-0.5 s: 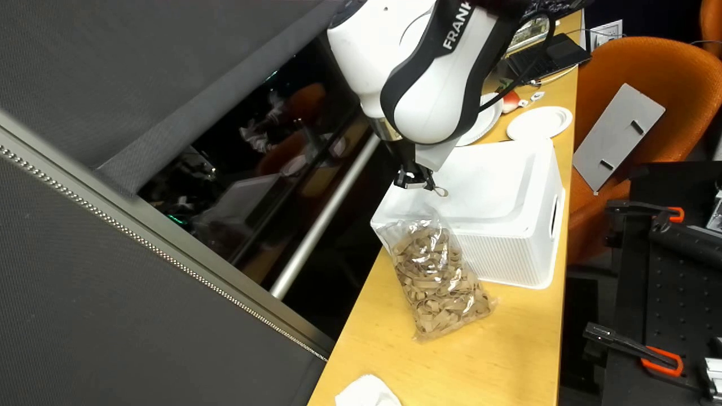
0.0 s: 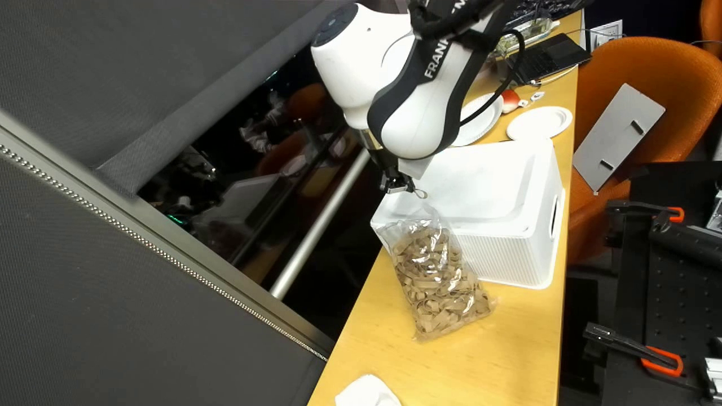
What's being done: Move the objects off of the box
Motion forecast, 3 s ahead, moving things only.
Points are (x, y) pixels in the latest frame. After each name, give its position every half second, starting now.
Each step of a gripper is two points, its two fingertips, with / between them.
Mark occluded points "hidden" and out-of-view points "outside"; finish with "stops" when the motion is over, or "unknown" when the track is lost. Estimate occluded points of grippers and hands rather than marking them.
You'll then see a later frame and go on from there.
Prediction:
small metal clip: (417, 193) (409, 204) (400, 215) (394, 224) hidden hidden hidden
gripper: (411, 187)/(410, 188) (395, 212)/(394, 213) (389, 217)/(388, 217) (393, 211)/(387, 223) (396, 190)/(379, 221) (398, 174)/(375, 208) (402, 172)/(376, 204)

